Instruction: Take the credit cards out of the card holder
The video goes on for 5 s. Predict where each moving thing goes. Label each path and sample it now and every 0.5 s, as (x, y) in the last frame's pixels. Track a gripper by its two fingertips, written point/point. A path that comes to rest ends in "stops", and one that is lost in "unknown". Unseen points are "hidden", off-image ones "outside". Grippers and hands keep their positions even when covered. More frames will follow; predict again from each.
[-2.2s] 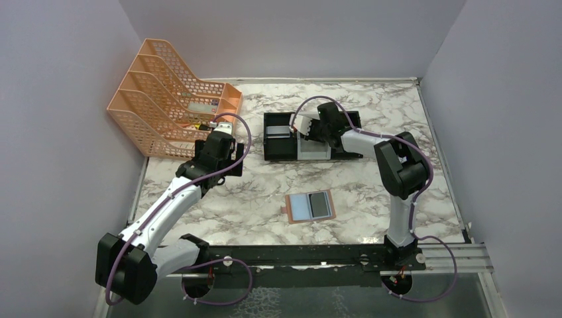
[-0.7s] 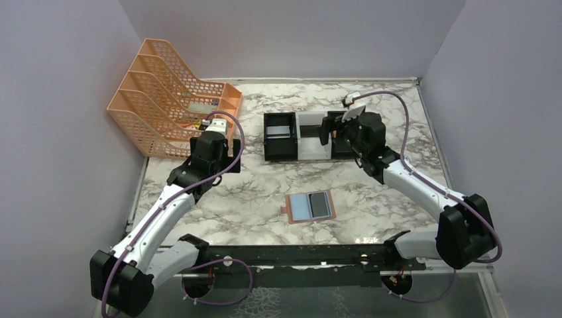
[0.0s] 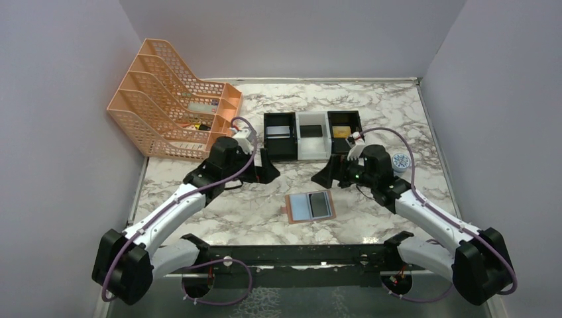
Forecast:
robot's left gripper: (259, 169)/(280, 172) (296, 195)/(314, 199) (301, 198)/(319, 200) (301, 196)/(318, 197) (303, 199)/(315, 200) (307, 201)/(314, 201) (308, 204)/(311, 204) (309, 204)/(309, 204) (308, 204)/(308, 204) (308, 203)/(308, 203) (302, 208)/(306, 207)
robot's right gripper: (313, 178)/(330, 176) (319, 190)/(338, 193) (317, 194)/(332, 197) (317, 200)/(327, 204) (318, 202)/(326, 205) (319, 203)/(326, 205) (319, 204)/(325, 206) stops

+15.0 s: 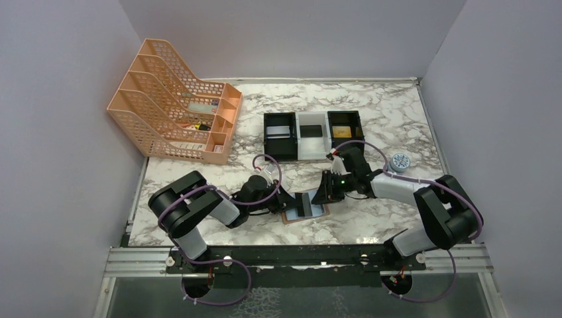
black credit card: (303, 205) (303, 205) (301, 205) (296, 198) (288, 187) (279, 178) (286, 175) (301, 177) (306, 177) stops
robot's left gripper: (301, 203)/(301, 203) (301, 203)/(301, 203) (303, 204)/(303, 204) (297, 200)/(297, 200) (287, 183)/(287, 183) (276, 174)/(277, 174) (286, 174)/(286, 174) (302, 177)/(302, 177) (306, 177)/(306, 177) stops
robot's right gripper: (312, 201)/(315, 202) (310, 202)/(313, 203) (308, 202)/(311, 203) (311, 199)/(315, 200) (318, 178)/(326, 178) (324, 166)/(331, 167) (318, 175)/(321, 174) (317, 176)/(318, 176) (314, 178)/(314, 177) stops

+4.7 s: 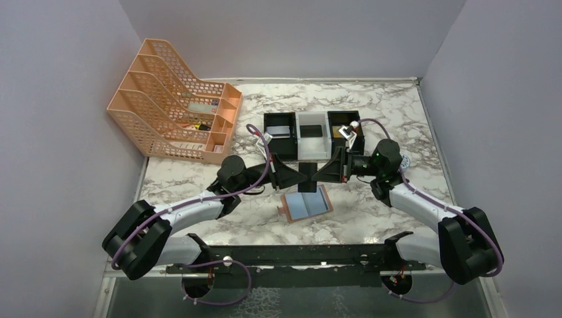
black credit card: (307, 177) (308, 178) (309, 178) (310, 177) (312, 175) (318, 168) (327, 153) (326, 139) (320, 137) (314, 135) (311, 134)
robot's left gripper: (307, 176)/(308, 176) (308, 177)/(308, 177) (309, 177)/(309, 177) (309, 178)/(309, 178) (298, 176)/(307, 178) (277, 168)/(295, 170) (249, 146)/(275, 150) (211, 152)/(239, 150) (205, 156)/(233, 154) stops
robot's right gripper: (312, 178)/(311, 178) (311, 179)/(311, 179) (311, 179)/(310, 179) (310, 179)/(310, 179) (312, 175)/(312, 175) (318, 168)/(319, 168) (329, 153)/(331, 152) (323, 142)/(324, 141) (323, 136)/(324, 134) (315, 130)/(316, 129) (316, 130)/(317, 129)

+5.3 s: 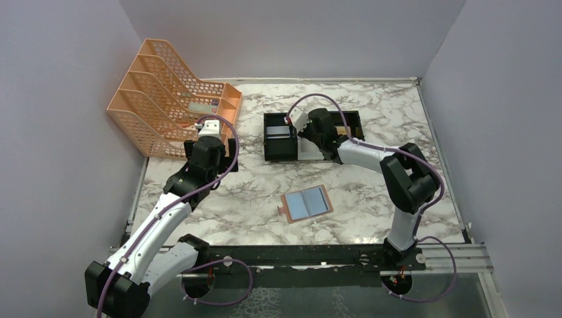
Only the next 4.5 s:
robot's right gripper: (313, 127)/(314, 126) (314, 124)/(315, 123) (312, 127)/(313, 125) (309, 130)/(310, 127) (308, 132)/(311, 125) (306, 136)/(312, 123) (303, 139)/(310, 122) (299, 133)/(309, 117) (293, 152)/(308, 145) (303, 170)/(320, 168)

